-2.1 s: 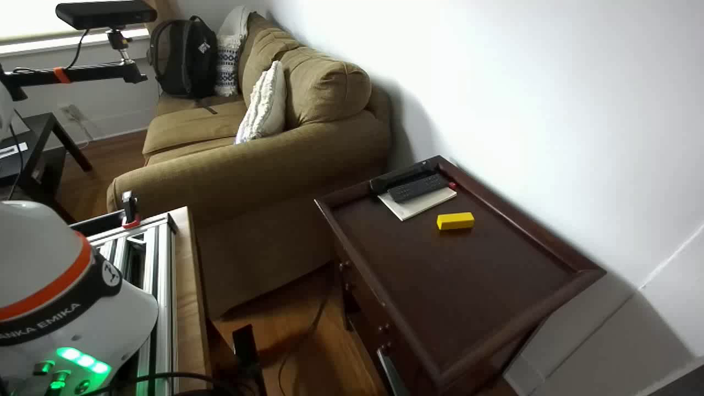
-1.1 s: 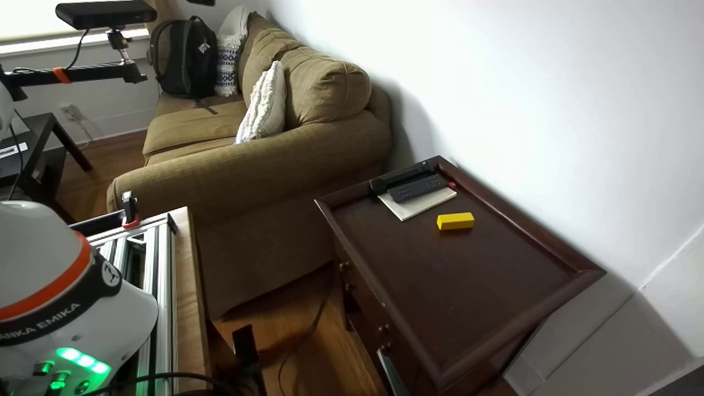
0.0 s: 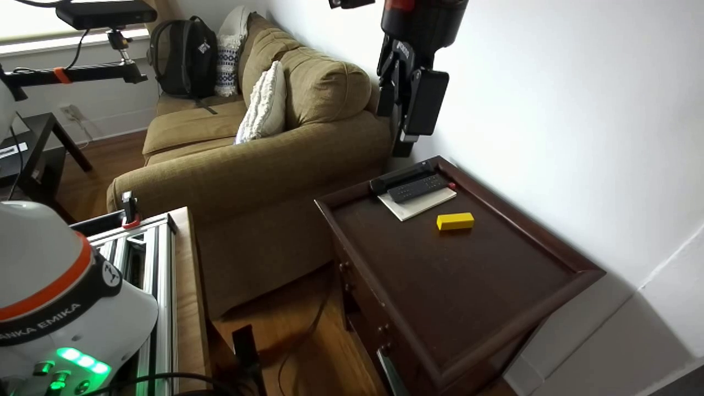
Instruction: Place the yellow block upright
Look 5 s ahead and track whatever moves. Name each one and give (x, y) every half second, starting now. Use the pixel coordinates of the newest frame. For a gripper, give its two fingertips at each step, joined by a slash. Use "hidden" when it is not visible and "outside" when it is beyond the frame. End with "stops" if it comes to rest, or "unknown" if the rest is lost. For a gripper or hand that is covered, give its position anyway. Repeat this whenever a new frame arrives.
gripper: (400, 156)/(384, 119) (404, 154)/(388, 117) (404, 154)/(388, 117) (422, 166)/(409, 126) (453, 202)/(445, 163) (466, 213)/(458, 178) (465, 218)/(456, 186) (467, 226)/(459, 196) (470, 232)/(461, 202) (470, 233)/(461, 205) (469, 232)/(463, 216)

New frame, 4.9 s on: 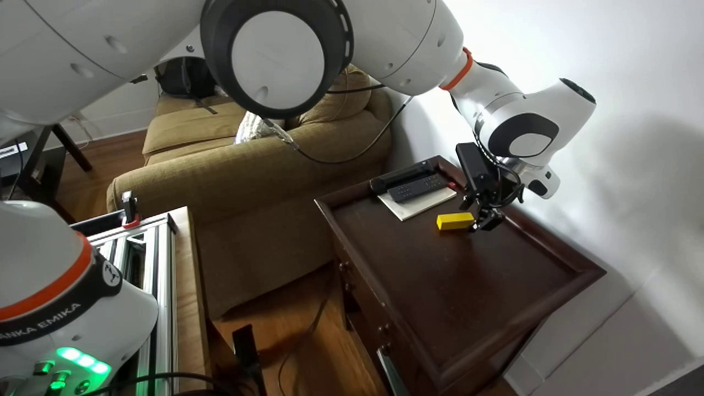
yellow block: (455, 221) (454, 223) (461, 221) (478, 217) (491, 219) (491, 222) (488, 221) (490, 221) (494, 224) (498, 226) (501, 229)
gripper: (471, 232)/(463, 212) (466, 231)/(463, 222) (471, 232)/(470, 223) (491, 225)/(491, 217) (502, 225)/(503, 216) (502, 228)/(503, 220) (499, 227)/(500, 220) (502, 227)/(503, 220) (505, 227)/(507, 221) (506, 232)/(509, 226) (511, 229)/(515, 224)

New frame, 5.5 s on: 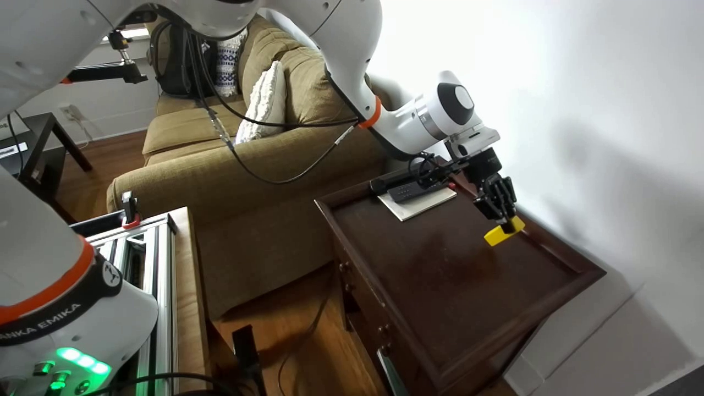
yellow block: (504, 231) (506, 239) (508, 246) (515, 251) (520, 254) (523, 257) stops
gripper: (512, 230)/(517, 225) (515, 240)/(521, 234) (515, 245)/(522, 240) (521, 250)/(528, 244) (527, 251)/(533, 246) (528, 256)/(535, 251) (532, 257)/(539, 251) (533, 258)/(540, 253) (528, 260)/(541, 249) (524, 255)/(546, 239) (539, 246)/(561, 230)

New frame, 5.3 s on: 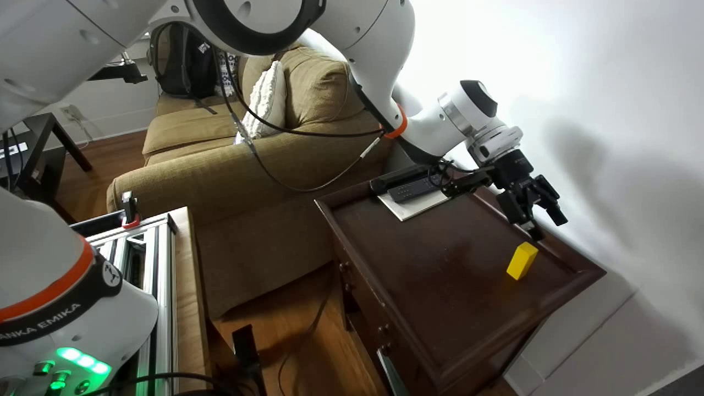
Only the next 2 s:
gripper: (545, 238)/(564, 223) (543, 225)/(558, 213) (538, 218)/(548, 205) (529, 221)/(543, 208) (532, 221)/(549, 208)

